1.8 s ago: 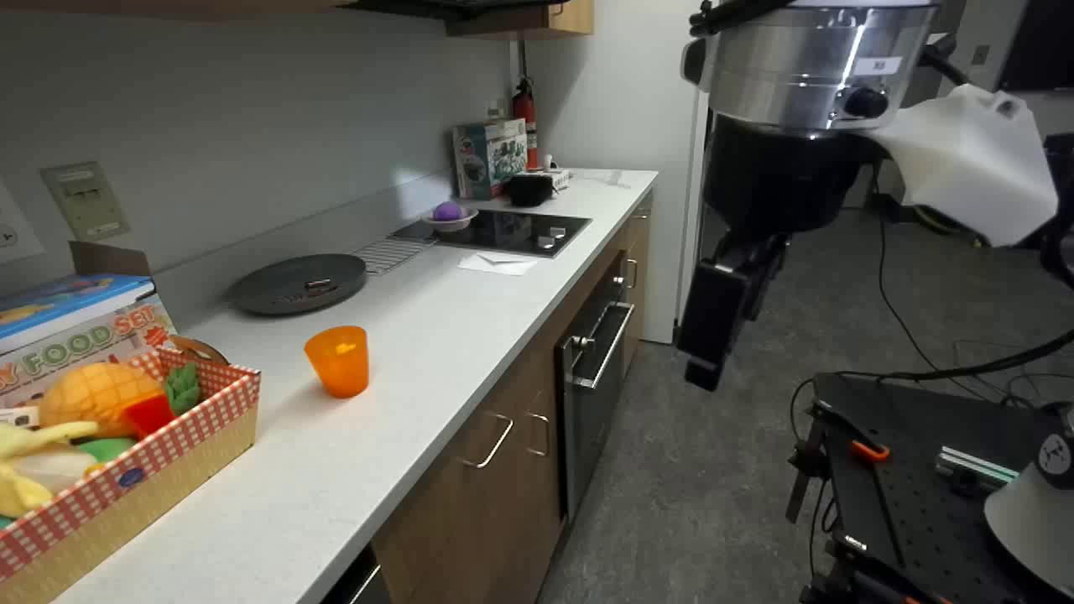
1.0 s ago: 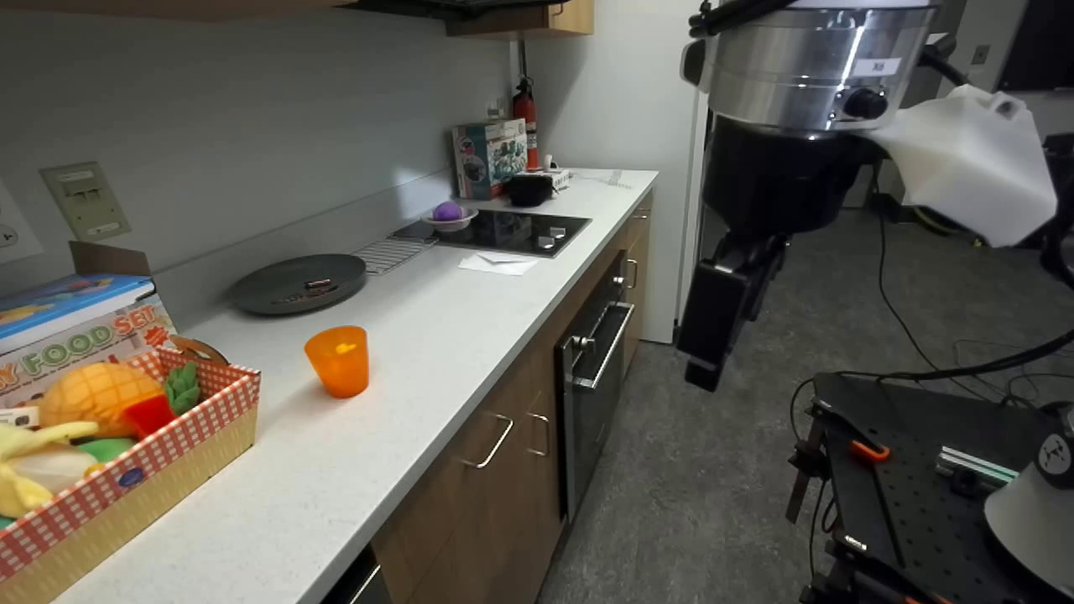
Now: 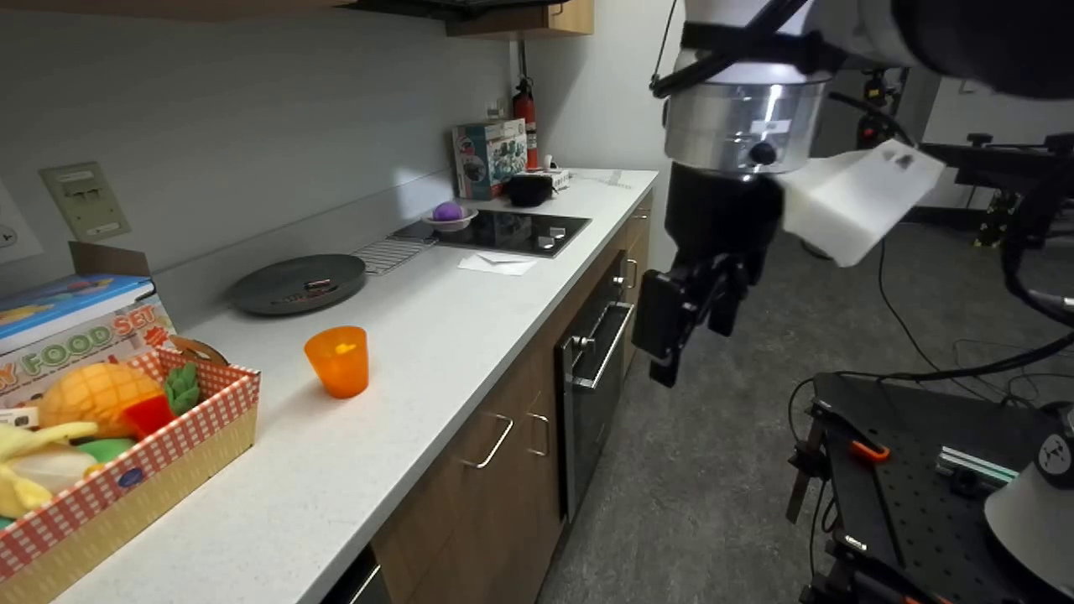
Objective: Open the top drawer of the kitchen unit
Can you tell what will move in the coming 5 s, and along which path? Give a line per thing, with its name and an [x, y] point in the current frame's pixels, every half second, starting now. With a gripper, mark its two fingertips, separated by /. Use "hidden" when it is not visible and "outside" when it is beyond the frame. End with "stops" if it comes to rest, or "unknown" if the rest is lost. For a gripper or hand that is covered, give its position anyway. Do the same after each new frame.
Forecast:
gripper: [714, 329]/[661, 373] [666, 373]/[601, 399] [627, 445]/[544, 462] [629, 472]/[541, 491] [625, 463]/[540, 480] [631, 365]/[572, 368] [634, 356]/[581, 356] [634, 363]/[580, 361] [631, 384]/[573, 378] [619, 410]/[558, 401] [599, 427]/[535, 414]

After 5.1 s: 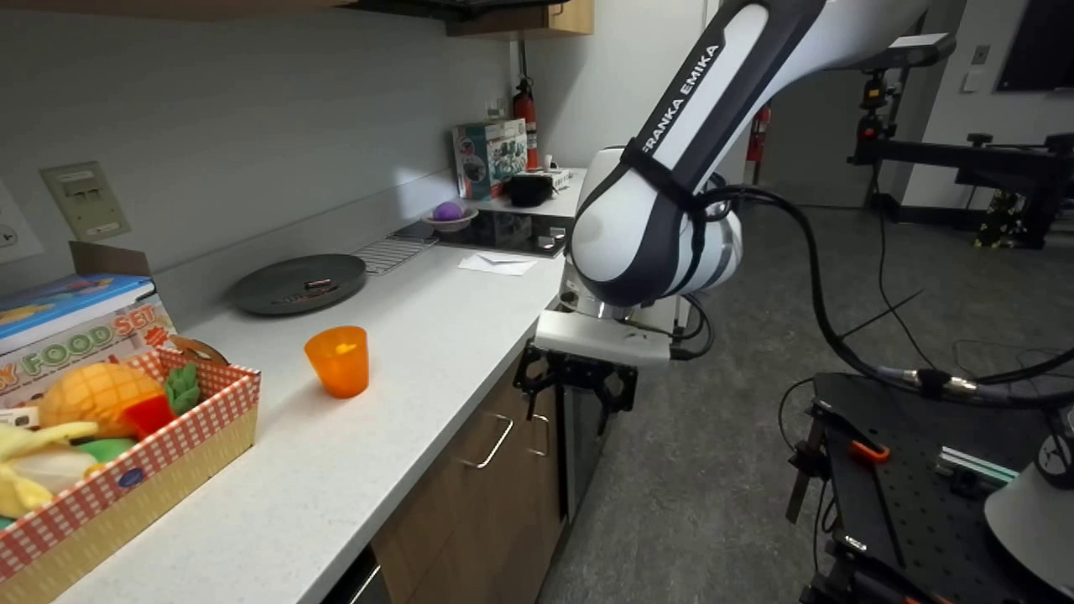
gripper: [596, 429]/[532, 416] [587, 446]/[526, 429] [574, 446]/[517, 428] [554, 446]/[503, 422] [561, 460]/[512, 435] [553, 462]/[503, 435] [544, 460]/[496, 432] [548, 464]/[501, 435] [565, 470]/[517, 444] [575, 468]/[526, 440] [581, 441]/[529, 408]

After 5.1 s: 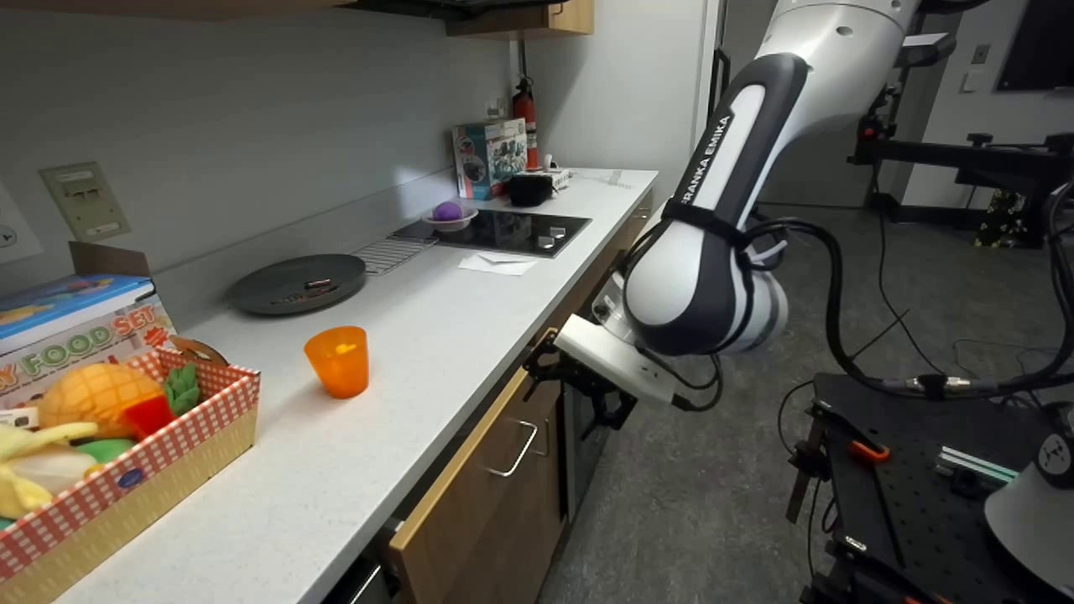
wooden-front drawer with metal handle: [482, 460] [482, 460] [482, 460] [482, 460] [482, 460] [482, 460] [482, 460] [482, 460] [491, 465] [503, 470] [519, 474]
blue plastic cup: hidden hidden hidden hidden hidden hidden hidden hidden hidden [435, 476] [487, 493]
stack of white plates: hidden hidden hidden hidden hidden hidden hidden hidden hidden [499, 414] [545, 426]
gripper: [579, 433]/[527, 399] [569, 409]/[519, 373] [569, 402]/[522, 369] [562, 410]/[514, 379] [555, 420]/[506, 391] [548, 420]/[500, 390] [545, 421]/[497, 391] [547, 424]/[499, 395] [556, 426]/[507, 398] [606, 428]/[553, 403] [672, 435]/[614, 416]

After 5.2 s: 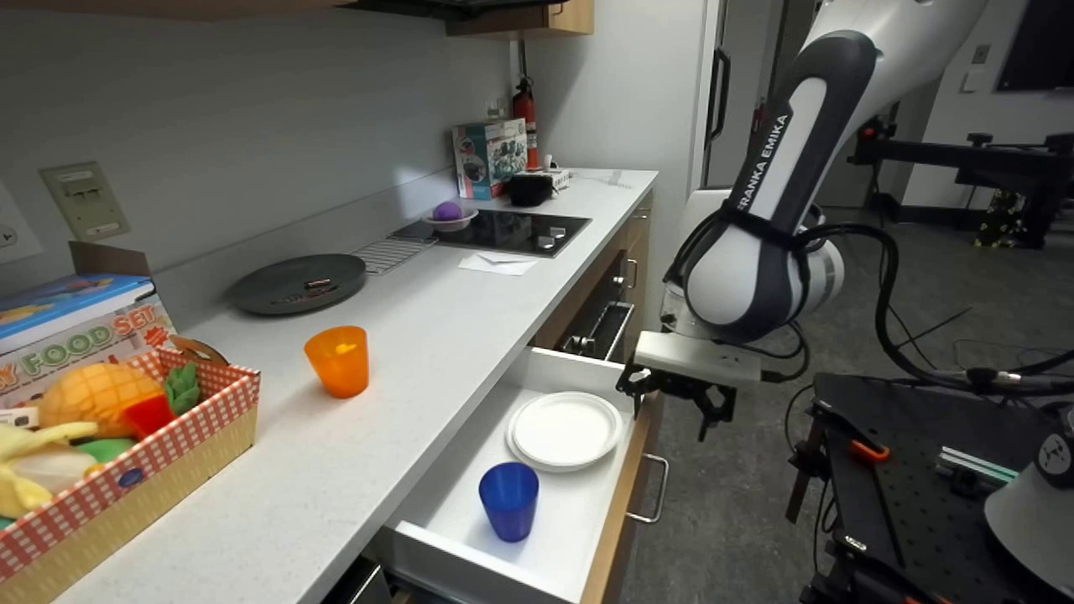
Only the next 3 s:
blue plastic cup: [508, 500] [538, 509] stops
stack of white plates: [564, 431] [587, 437] stops
gripper: [696, 435]/[637, 418] [731, 418]/[670, 405] [729, 379]/[670, 368] [720, 326]/[660, 315] [718, 285]/[654, 268] stops

